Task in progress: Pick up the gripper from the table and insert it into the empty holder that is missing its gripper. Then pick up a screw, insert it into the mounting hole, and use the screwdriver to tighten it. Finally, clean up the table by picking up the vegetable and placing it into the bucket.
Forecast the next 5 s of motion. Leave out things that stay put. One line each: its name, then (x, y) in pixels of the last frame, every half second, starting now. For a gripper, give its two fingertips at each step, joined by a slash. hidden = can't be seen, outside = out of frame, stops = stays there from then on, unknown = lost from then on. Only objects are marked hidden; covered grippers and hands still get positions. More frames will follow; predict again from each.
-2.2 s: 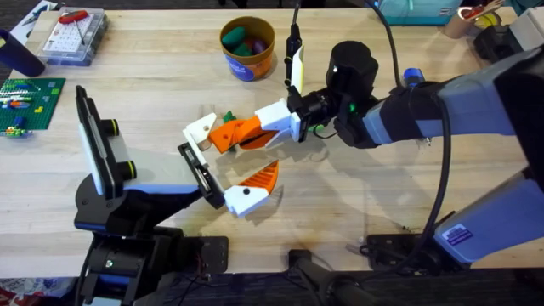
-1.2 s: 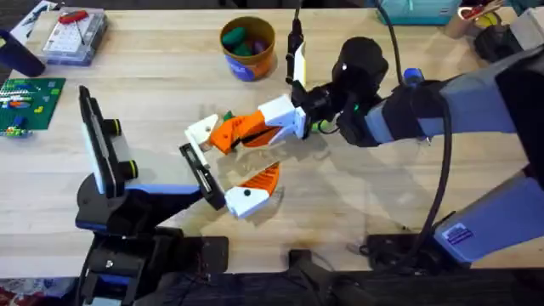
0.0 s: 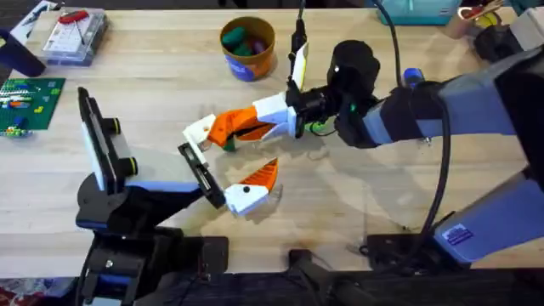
right gripper: (228, 125)/(236, 137) (227, 125)/(235, 136) (224, 124)/(233, 135) (220, 124)/(229, 135) (218, 129)/(228, 140) (217, 132)/(227, 143) (214, 132)/(224, 143) (212, 133)/(223, 143) (212, 132)/(222, 143) stops

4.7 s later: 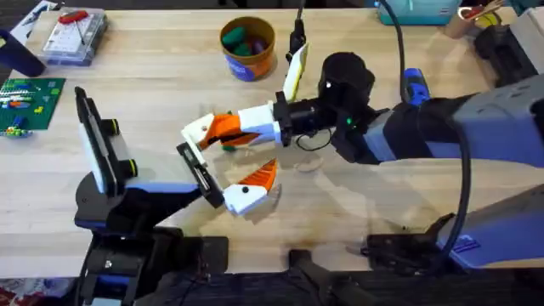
orange gripper finger: (221, 127) (229, 133) (236, 139) stops
left gripper: (246, 118)/(276, 157) (254, 127)/(281, 169) (260, 135)/(285, 179) stops
right gripper: (212, 131)/(221, 142) (211, 127)/(222, 143) (215, 120)/(227, 142) (238, 106)/(246, 127) (258, 103)/(263, 125) (264, 108)/(266, 129) (252, 123)/(255, 137) (247, 133)/(252, 142) (247, 133)/(251, 141) (244, 131)/(249, 139) (240, 128)/(246, 140)

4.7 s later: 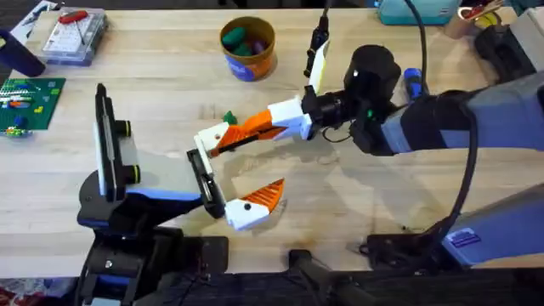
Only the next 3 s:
right gripper: (243, 130)/(247, 139) (238, 127)/(245, 141) (233, 123)/(242, 143) (235, 119)/(244, 139) (244, 91)/(253, 112) (277, 55)/(288, 72) (339, 54)/(349, 66)

